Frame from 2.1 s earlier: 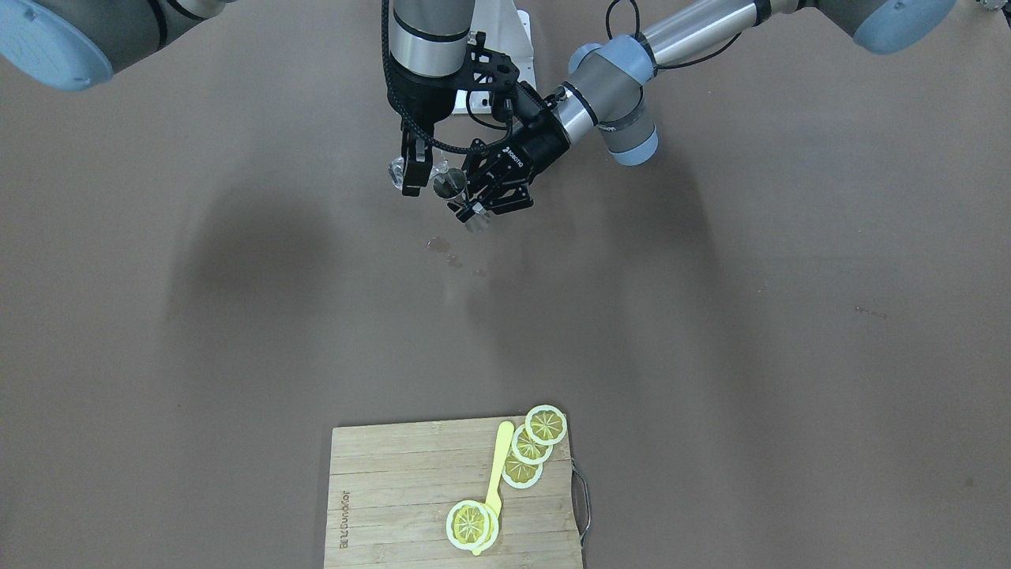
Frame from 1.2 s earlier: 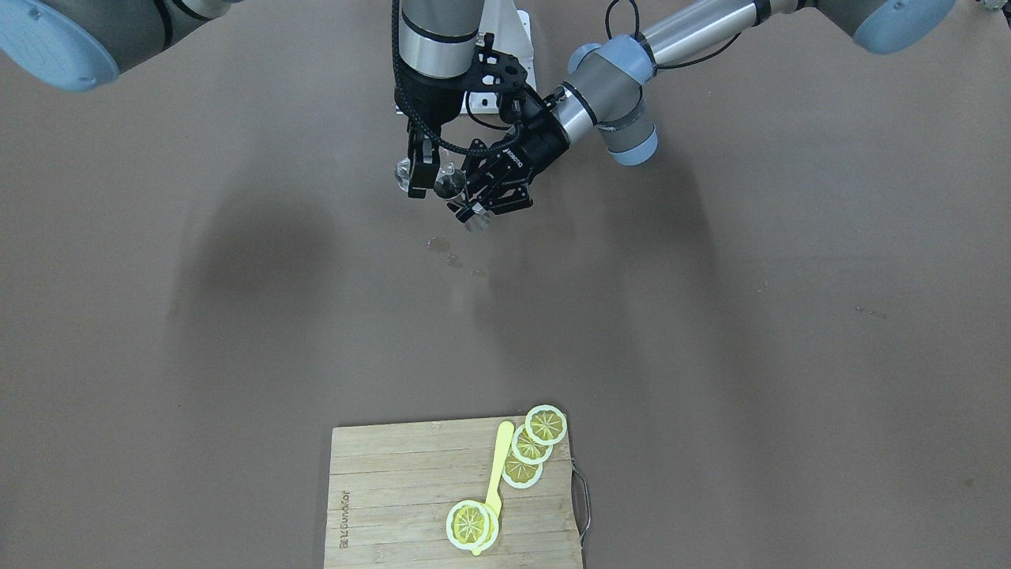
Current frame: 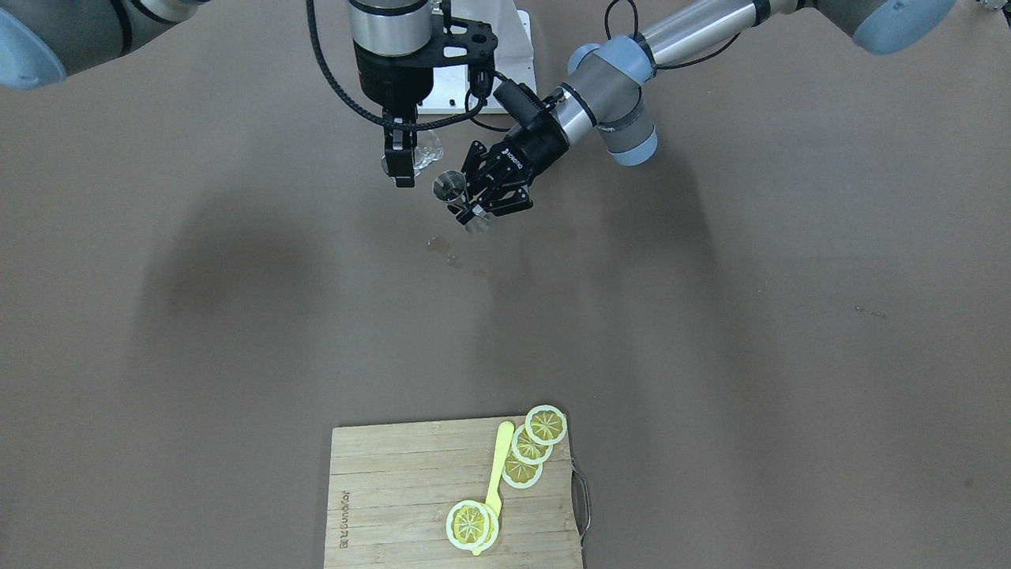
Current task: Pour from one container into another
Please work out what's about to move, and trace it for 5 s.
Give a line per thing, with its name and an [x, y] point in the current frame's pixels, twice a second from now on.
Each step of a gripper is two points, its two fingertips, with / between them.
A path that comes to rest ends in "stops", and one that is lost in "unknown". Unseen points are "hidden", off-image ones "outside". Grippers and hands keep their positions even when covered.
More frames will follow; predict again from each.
small clear glass cup: [414, 155] [344, 168] [275, 181] [210, 198] [159, 229] [108, 260] [89, 286] [91, 302] [110, 303] [130, 303] [135, 303]
steel double-cone jigger: [463, 202] [469, 200] [474, 198] [479, 197] [483, 201] [486, 206] [513, 220] [558, 232] [617, 236] [677, 240] [700, 233]
robot's left gripper: [458, 222]/[451, 213] [459, 222]/[452, 214] [469, 221]/[461, 213] [474, 218]/[466, 210] [476, 221]/[468, 213] [480, 227]/[472, 218] [495, 239]/[487, 231] [555, 256]/[545, 248] [617, 271]/[606, 263] [674, 268]/[662, 261] [716, 254]/[704, 247]
robot's right gripper: [393, 161]/[391, 189] [345, 174]/[340, 203] [291, 187]/[281, 218] [219, 204]/[204, 236] [160, 235]/[141, 268] [135, 262]/[111, 295] [119, 292]/[87, 322] [129, 308]/[97, 335] [159, 306]/[131, 332] stops

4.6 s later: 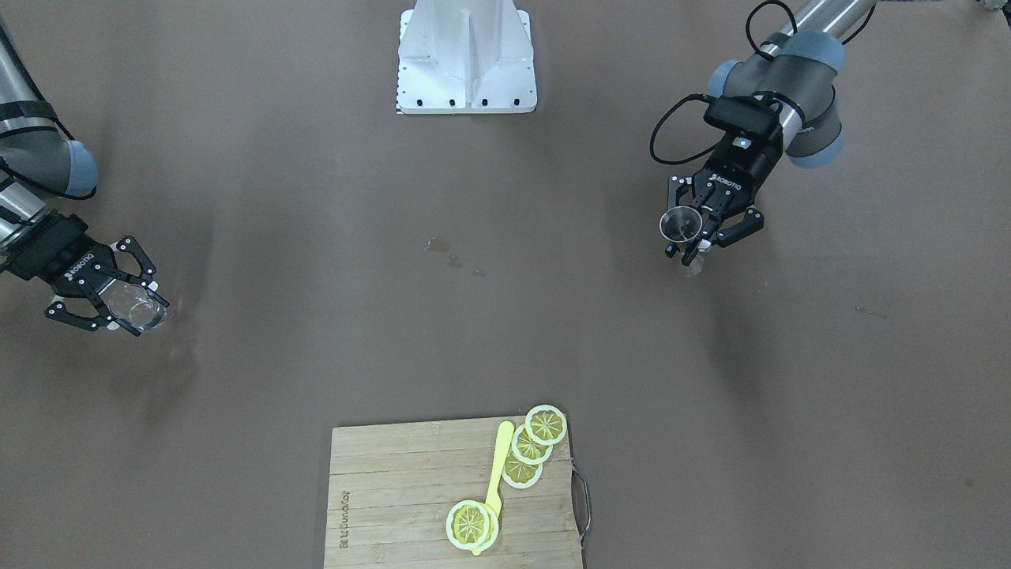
steel double-cone jigger: [686, 240] [703, 232] [720, 224] [740, 222] [762, 226] [771, 224] [783, 230] [806, 238] [815, 248] [820, 254] [819, 258]
robot's left gripper: [682, 265]/[669, 259] [721, 252]/[708, 246] [722, 241]/[710, 235] [737, 249]/[724, 243] [761, 248]/[747, 244] [769, 246]/[756, 243] [779, 251]/[767, 249] [811, 259]/[800, 259] [820, 266]/[810, 268] [826, 271]/[815, 274] [828, 274]/[817, 277]
robot's right gripper: [165, 308]/[139, 333] [164, 307]/[139, 332] [164, 306]/[140, 330] [167, 306]/[144, 330] [169, 306]/[146, 330] [172, 305]/[149, 329] [173, 305]/[151, 328] [173, 305]/[150, 329] [176, 300]/[145, 332] [178, 293]/[142, 331] [168, 286]/[123, 330]

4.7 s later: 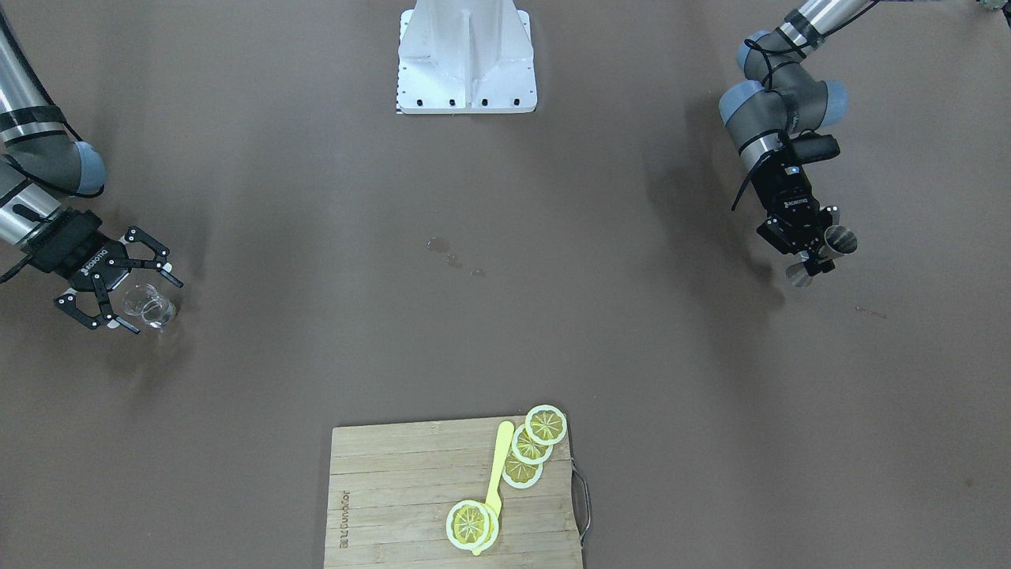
steel double-cone jigger: [821, 256] [817, 259] [812, 262] [807, 265] stops
robot's left gripper: [828, 272]/[817, 275] [826, 276]/[815, 278] [821, 279]/[811, 282] [815, 282]/[805, 284] [816, 281]/[805, 284] [825, 276]/[795, 284] [831, 268]/[783, 280] [829, 263]/[779, 274] [818, 253]/[767, 262] [818, 243]/[767, 251] [824, 227]/[772, 233]
robot's right gripper: [179, 289]/[139, 330] [154, 283]/[102, 330] [115, 296]/[50, 343] [83, 320]/[10, 359] [2, 347]/outside outside outside outside outside outside outside

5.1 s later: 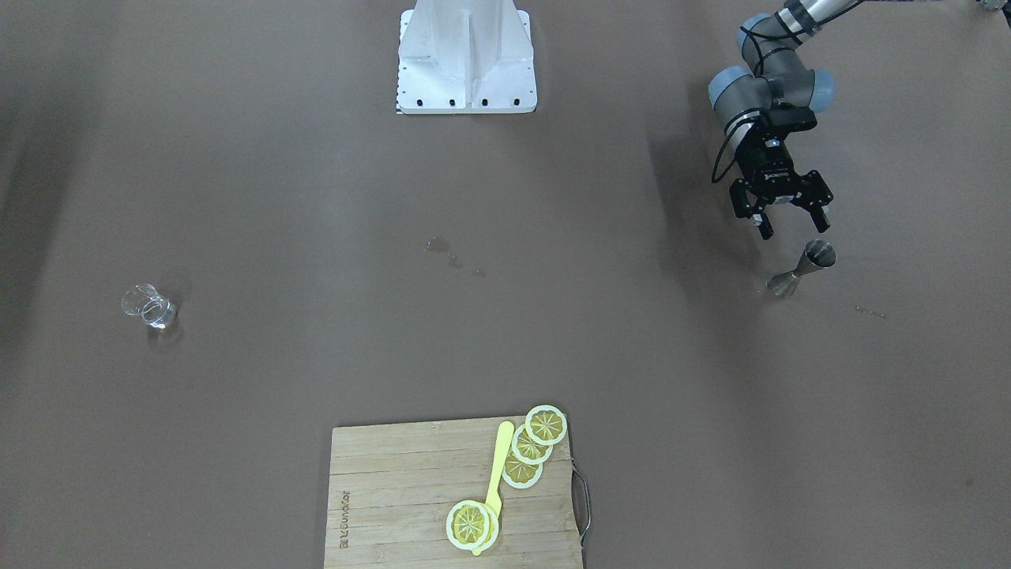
robot's left gripper: [827, 221]/[775, 227] [831, 197]/[776, 202] [808, 195]/[746, 201] [764, 241]/[688, 240] [740, 291]/[663, 284] [792, 303]/[720, 296] [882, 302]/[815, 299] outside/[976, 296] outside outside outside

